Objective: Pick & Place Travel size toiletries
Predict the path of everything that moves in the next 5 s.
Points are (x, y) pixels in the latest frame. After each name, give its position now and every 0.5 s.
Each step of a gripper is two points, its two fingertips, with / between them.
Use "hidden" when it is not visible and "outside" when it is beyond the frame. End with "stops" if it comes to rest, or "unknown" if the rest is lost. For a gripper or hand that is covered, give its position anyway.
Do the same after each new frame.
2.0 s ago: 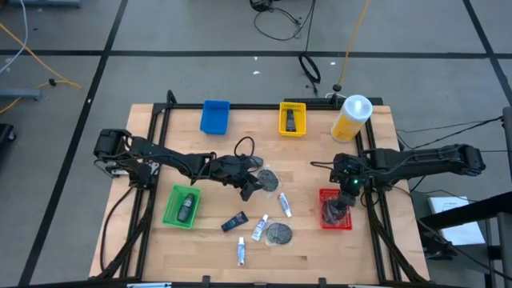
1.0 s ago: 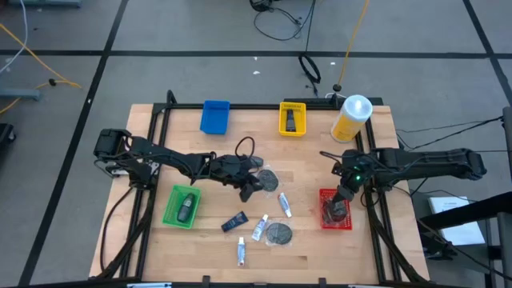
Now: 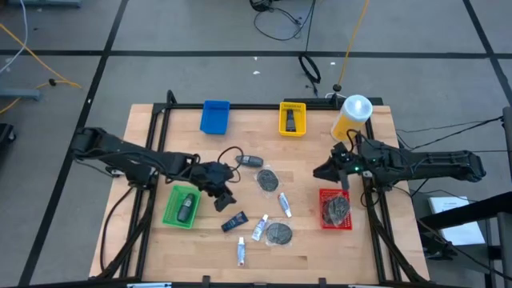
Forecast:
dark blue tube: (234, 222) (234, 222) (234, 222) (234, 222) hidden hidden hidden (250, 181) (263, 161) (273, 144) (274, 138)
robot's left gripper: (232, 197)/(235, 203) (216, 209)/(220, 216) (220, 207)/(224, 215) (225, 214)/(230, 227) (224, 217)/(230, 231) (225, 219)/(230, 233) (225, 220)/(226, 225) (236, 190)/(238, 196) (259, 164)/(262, 168) (270, 148)/(274, 152) (272, 142)/(276, 146)
robot's right gripper: (313, 175)/(313, 172) (312, 171)/(312, 168) (312, 171)/(312, 168) (312, 171)/(312, 168) (312, 171)/(312, 168) (312, 171)/(312, 168) (312, 169)/(312, 166) (311, 170)/(311, 167) (299, 161)/(299, 157) (301, 142)/(301, 137) (287, 145)/(288, 137)

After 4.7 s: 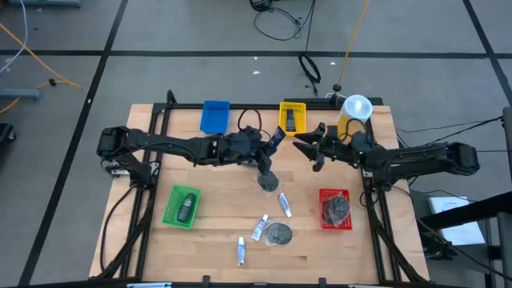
dark blue tube: (275, 139) (273, 137) (271, 135) (271, 135) (271, 136) (271, 137) (281, 128) (292, 117) (294, 114) (293, 116) (292, 118)
robot's left gripper: (273, 144)/(276, 148) (270, 140)/(274, 144) (266, 139)/(271, 143) (267, 139)/(271, 145) (267, 139)/(270, 145) (266, 141)/(270, 150) (262, 140)/(271, 154) (256, 147)/(263, 159) (242, 151)/(249, 163) (238, 156)/(247, 167) (239, 157)/(247, 167)
robot's right gripper: (294, 142)/(295, 135) (284, 143)/(285, 135) (278, 131)/(280, 126) (276, 132)/(278, 130) (277, 132)/(277, 132) (277, 133)/(277, 133) (286, 124)/(286, 124) (298, 109)/(298, 109) (296, 105)/(296, 105) (293, 115)/(293, 115) (293, 114)/(294, 114)

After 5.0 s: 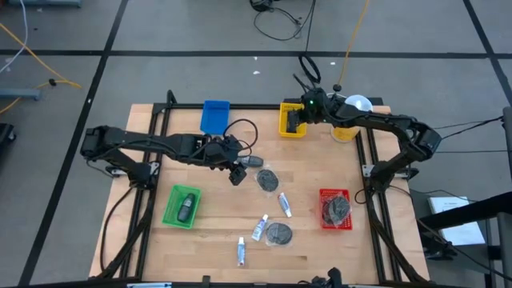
grey roll-on bottle: (250, 161) (250, 161) (250, 161) (250, 161) (250, 161) (249, 160) (245, 164) (234, 173) (214, 192) (199, 202) hidden
robot's left gripper: (239, 157)/(247, 167) (239, 154)/(246, 166) (240, 146)/(244, 160) (246, 153)/(246, 166) (248, 154)/(248, 167) (250, 158)/(250, 168) (243, 161)/(245, 169) (230, 174)/(235, 181) (210, 202)/(217, 209) (180, 212)/(189, 218) (174, 211)/(185, 214)
robot's right gripper: (293, 114)/(294, 114) (295, 105)/(301, 103) (297, 117)/(301, 113) (296, 137)/(299, 131) (296, 140)/(298, 135) (295, 141)/(298, 136) (293, 147)/(296, 142) stops

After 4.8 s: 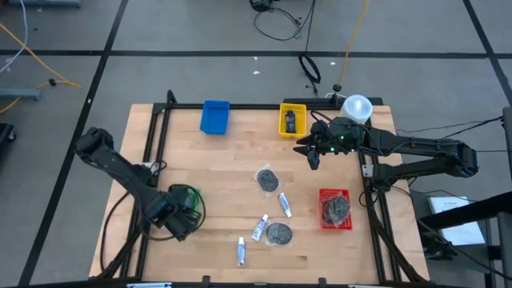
black disc in clear wrap: (267, 180) (267, 180) (267, 180) (267, 180) (267, 180) (267, 180) (267, 180) (268, 178) (271, 174) (286, 173) (312, 180)
robot's left gripper: (173, 210)/(183, 214) (173, 207)/(184, 210) (173, 205)/(185, 210) (182, 193)/(193, 197) (196, 170)/(205, 173) (201, 161)/(210, 164) (201, 160)/(210, 163) (201, 160)/(210, 163) (201, 160)/(210, 164) (201, 159)/(210, 164) (207, 157)/(215, 161)
robot's right gripper: (293, 148)/(295, 142) (293, 148)/(295, 142) (292, 152)/(295, 147) (277, 164)/(278, 157) (279, 174)/(281, 167) (281, 186)/(280, 177) (277, 189)/(277, 177) (278, 187)/(278, 177) (279, 181)/(279, 181) (292, 179)/(292, 179) (322, 189)/(322, 189)

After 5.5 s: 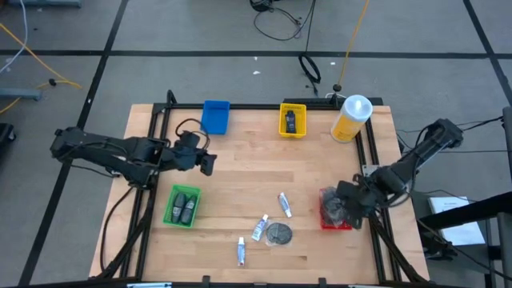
black disc in clear wrap: (333, 201) (337, 205) (336, 208) stops
white toothpaste tube: (260, 228) (260, 228) (260, 228) (260, 228) (260, 228) (260, 228) (260, 228) hidden (246, 214) (243, 197) (238, 168)
robot's left gripper: (210, 152)/(218, 156) (221, 158)/(229, 163) (230, 173)/(237, 178) (240, 198)/(246, 203) (244, 210)/(251, 215) (255, 214)/(263, 220) (254, 222)/(263, 228) (248, 212)/(257, 218) (241, 209)/(250, 214) (245, 209)/(246, 211) (243, 169)/(245, 170)
robot's right gripper: (344, 208)/(344, 208) (353, 212)/(353, 212) (350, 213)/(350, 213) (341, 211)/(343, 206) (341, 208)/(343, 201) (337, 205)/(339, 199) (335, 203)/(337, 197) (335, 203)/(337, 197) (335, 203)/(337, 197) (333, 201)/(336, 195) (330, 201)/(333, 194)

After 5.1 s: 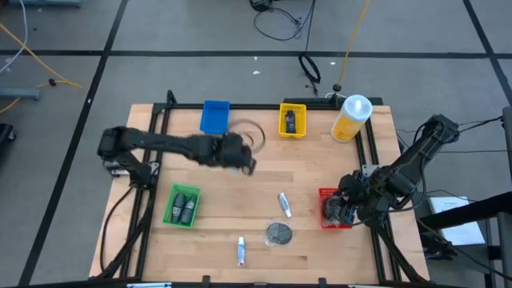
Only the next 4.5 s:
white toothpaste tube: (237, 162) (221, 119) (210, 109) (215, 112) (219, 115) stops
robot's left gripper: (240, 156)/(242, 157) (223, 114)/(225, 114) (210, 104)/(212, 105) (216, 109)/(218, 109) (218, 114)/(220, 114) (216, 112)/(225, 114) (220, 109)/(228, 113) (229, 141)/(237, 147) (225, 176)/(234, 181) (225, 204)/(234, 211)
robot's right gripper: (330, 201)/(332, 195) (327, 200)/(330, 194) (324, 192)/(327, 187) (321, 187)/(325, 182) (318, 187)/(322, 182) (309, 193)/(312, 187) (298, 206)/(300, 200) (300, 220)/(299, 213) (309, 225)/(307, 217) (297, 238)/(293, 231)

